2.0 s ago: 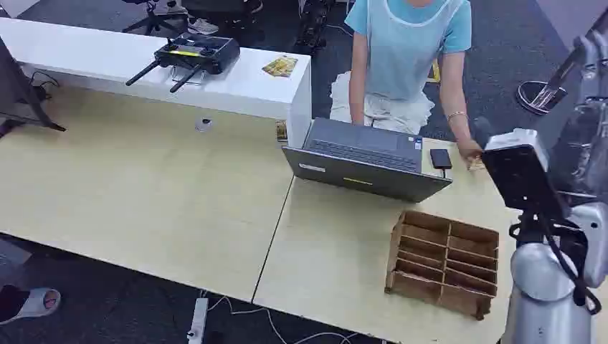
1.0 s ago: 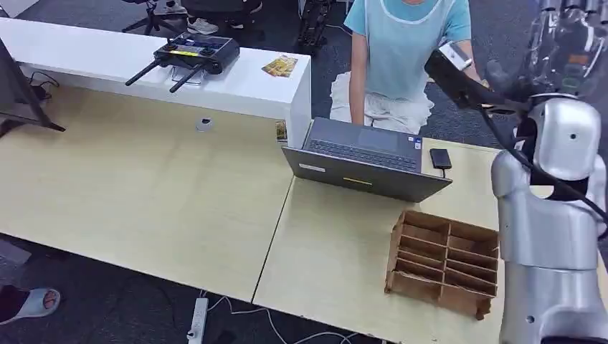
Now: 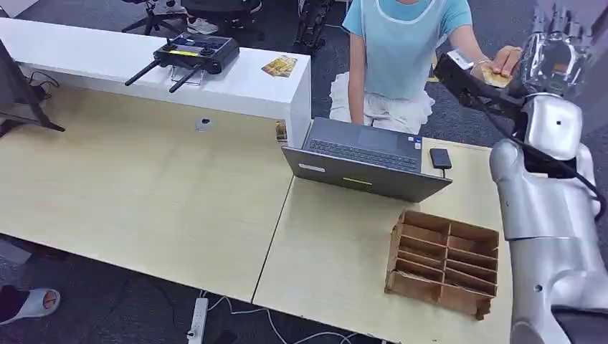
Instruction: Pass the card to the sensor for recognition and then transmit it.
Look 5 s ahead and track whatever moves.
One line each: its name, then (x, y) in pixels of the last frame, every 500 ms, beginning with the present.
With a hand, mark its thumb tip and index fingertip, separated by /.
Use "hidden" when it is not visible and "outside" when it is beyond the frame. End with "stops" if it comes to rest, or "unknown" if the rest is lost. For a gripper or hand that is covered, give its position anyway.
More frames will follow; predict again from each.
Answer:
yellow printed card: (498, 75) (509, 67) (520, 61) (521, 66) (499, 62) (510, 63) (535, 95) (559, 159) (571, 220) (578, 247) (586, 266)
right robot hand: (499, 86)/(538, 8) (509, 71)/(536, 26) (519, 61)/(537, 41) (523, 65)/(545, 48) (513, 60)/(529, 53) (530, 65)/(545, 59) (554, 99)/(570, 95) (577, 165)/(594, 169) (591, 229)/(606, 230) (598, 253)/(607, 254) (605, 273)/(607, 273)
human hand on the left: (488, 68)/(497, 69) (494, 67)/(504, 64) (490, 74)/(503, 69) (454, 110)/(475, 116) (440, 135)/(459, 155) (436, 145)/(450, 167) (439, 140)/(448, 170) (463, 161)/(457, 170) stops

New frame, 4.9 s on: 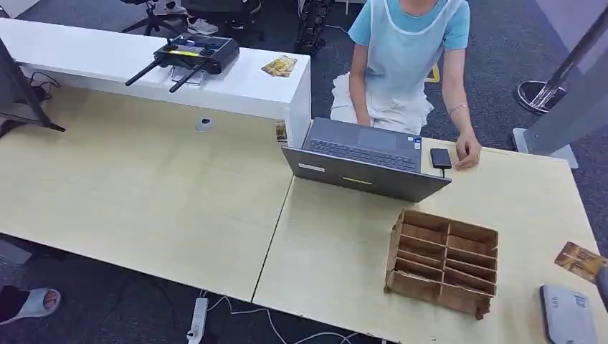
yellow printed card: (584, 264) (594, 275) (601, 287) (598, 298) (582, 303) (579, 308) (592, 298) (593, 277) (581, 208) (555, 141) (512, 105)
right robot hand: (604, 270)/(607, 271) (607, 284)/(607, 284) outside outside (597, 311)/(607, 309) (599, 315)/(607, 313) outside outside outside (562, 140)/(579, 130) (515, 104)/(530, 91)

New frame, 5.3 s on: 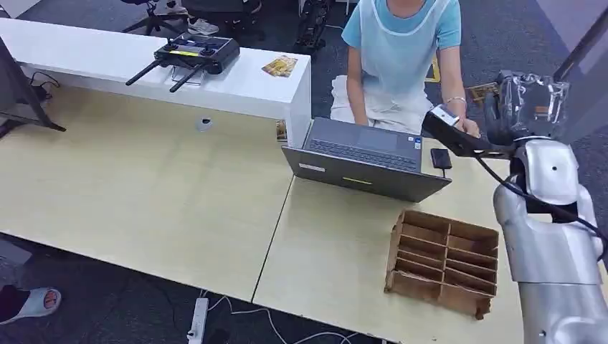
yellow printed card: (488, 94) (463, 100) (459, 102) (463, 93) (475, 114) (484, 154) (476, 153) stops
right robot hand: (490, 94)/(503, 83) (466, 99)/(476, 89) (461, 105)/(469, 93) (458, 113)/(472, 79) (475, 112)/(522, 74) (506, 117)/(597, 95) (518, 163)/(599, 138) (496, 229)/(574, 188) (471, 263)/(558, 215) (472, 267)/(563, 225) (471, 273)/(552, 230)
human hand on the left: (460, 133)/(469, 140) (452, 99)/(433, 114) (453, 103)/(435, 119) (460, 94)/(445, 108) (473, 113)/(467, 127) (480, 151)/(485, 166) (473, 150)/(478, 163) stops

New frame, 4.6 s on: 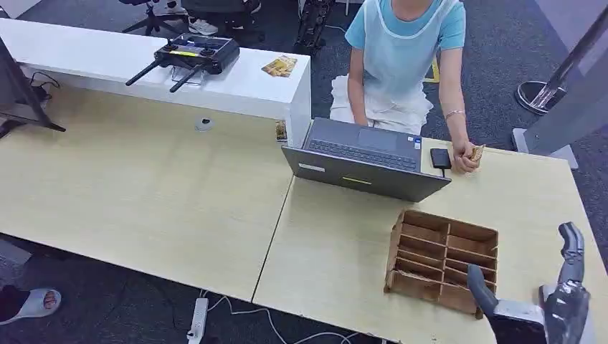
right robot hand: (473, 267)/(564, 226) (471, 275)/(549, 230) (468, 283)/(533, 235) (473, 284)/(537, 236) (475, 286)/(536, 238) (465, 290)/(516, 242) (457, 293)/(499, 245) (460, 292)/(499, 244) (465, 292)/(504, 245) (464, 293)/(501, 247) (461, 295)/(495, 249)

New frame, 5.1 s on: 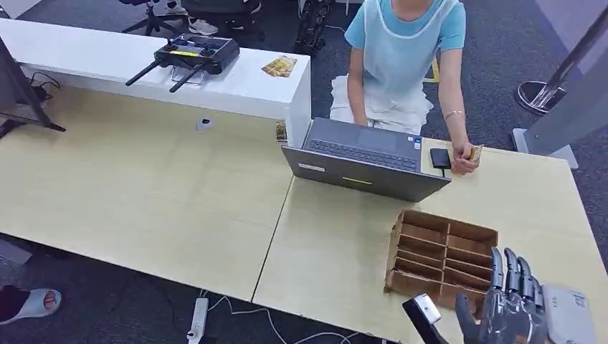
right robot hand: (461, 296)/(494, 249) (460, 297)/(487, 258) (463, 300)/(485, 268) (468, 304)/(492, 269) (465, 301)/(491, 267) (461, 298)/(485, 266) (465, 299)/(488, 270) (470, 298)/(492, 269) (470, 296)/(491, 268) (468, 298)/(489, 275) (469, 296)/(481, 281)

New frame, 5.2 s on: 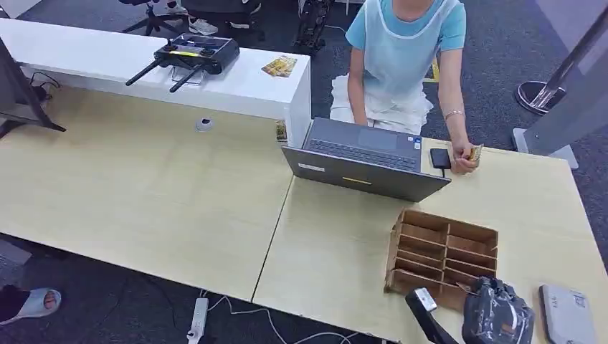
thin brown card: (470, 289) (465, 283) (466, 272) (469, 260) (472, 248) (470, 195) (466, 133) (456, 86) (446, 78) stops
right robot hand: (470, 296)/(478, 283) (465, 289)/(471, 278) (466, 277)/(473, 267) (469, 263)/(477, 254) (472, 250)/(480, 242) (466, 196)/(474, 186) (459, 132)/(466, 120) (448, 86)/(454, 73) (440, 77)/(445, 66) stops
human hand on the left: (468, 152)/(476, 164) (468, 152)/(476, 164) (468, 152)/(476, 164) (468, 152)/(476, 164) (468, 152)/(476, 164) (468, 152)/(476, 165) (468, 153)/(475, 165) (468, 154)/(474, 166) (461, 143)/(459, 158) (450, 110)/(441, 128) (443, 82)/(430, 98)

